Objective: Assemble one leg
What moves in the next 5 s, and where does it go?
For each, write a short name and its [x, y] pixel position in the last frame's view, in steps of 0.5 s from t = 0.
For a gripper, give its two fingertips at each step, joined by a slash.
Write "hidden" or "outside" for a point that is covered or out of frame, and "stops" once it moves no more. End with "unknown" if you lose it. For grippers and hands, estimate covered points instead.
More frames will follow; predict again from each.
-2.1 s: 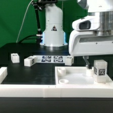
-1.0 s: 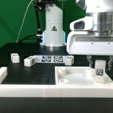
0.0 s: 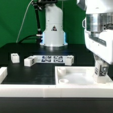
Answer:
gripper: [100, 67]/[104, 70] [99, 66]/[105, 71] [93, 67]/[111, 71] [91, 68]/[112, 69] [92, 69]/[110, 69] [96, 69]/[106, 69] [96, 68]/[105, 70] [97, 68]/[102, 71] [100, 68]/[101, 71] [99, 66]/[105, 72] [95, 66]/outside

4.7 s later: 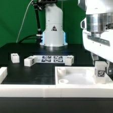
gripper: [97, 66]/[109, 72] [94, 67]/outside [91, 69]/[112, 69] [94, 69]/[109, 69] [96, 69]/[106, 69] [95, 68]/[104, 70] [97, 67]/[101, 70] [98, 67]/[100, 70] [95, 66]/[108, 72] [91, 67]/[112, 70] [91, 68]/[112, 69]

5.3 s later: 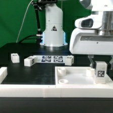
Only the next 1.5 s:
white table leg with tags: [101, 73] [101, 73] [94, 72] [90, 72]
white square tabletop: [82, 78] [82, 77] [77, 76] [74, 75]
gripper: [95, 68]/[108, 68] [97, 68]/[107, 68] [90, 67]/[100, 69] [85, 66]/[96, 69]

